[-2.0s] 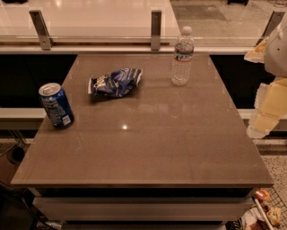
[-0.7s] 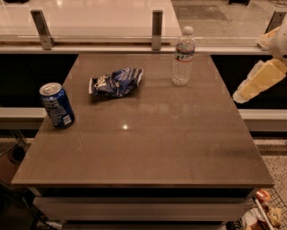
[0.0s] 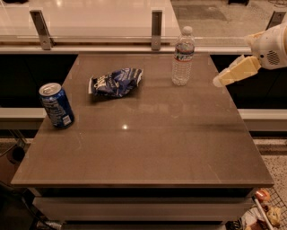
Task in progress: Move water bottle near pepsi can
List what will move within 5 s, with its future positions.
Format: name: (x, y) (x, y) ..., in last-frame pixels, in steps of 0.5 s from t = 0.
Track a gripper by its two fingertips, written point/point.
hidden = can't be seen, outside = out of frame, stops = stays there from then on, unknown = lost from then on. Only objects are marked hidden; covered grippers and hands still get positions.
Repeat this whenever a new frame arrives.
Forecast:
robot gripper with yellow fingers: (216, 83)/(246, 39) (204, 77)/(233, 41) (196, 72)/(225, 40) (190, 67)/(218, 37) (183, 65)/(213, 38) (179, 65)/(209, 39) (174, 65)/(204, 41) (173, 61)/(197, 43) (171, 57)/(190, 46) (171, 56)/(185, 47) (170, 56)/(181, 48)

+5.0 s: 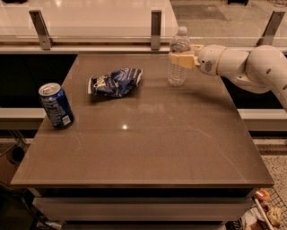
clear plastic water bottle: (179, 58) (177, 57) (172, 56) (164, 58) (153, 64) (144, 68) (142, 71) (132, 75) (120, 78) (110, 86) (102, 94)
robot gripper with yellow fingers: (170, 56)/(181, 48) (167, 55)/(180, 46) (161, 56)/(174, 45) (152, 59)/(164, 46) (141, 64)/(152, 50) (132, 69)/(144, 54) (130, 72)/(141, 57) (119, 77)/(131, 61) (106, 81)/(119, 65) (96, 89)/(109, 72) (88, 97)/(100, 80)

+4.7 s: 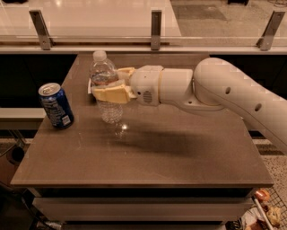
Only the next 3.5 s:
clear plastic water bottle: (106, 89) (100, 97) (92, 101) (86, 103) (83, 104) (81, 105) stops
robot gripper with yellow fingers: (92, 91)/(105, 75) (85, 99)/(98, 83) (78, 104)/(90, 86) (72, 107)/(84, 88) (69, 108)/(82, 88) (67, 109)/(80, 88) (65, 110)/(80, 86) (63, 110)/(80, 85)

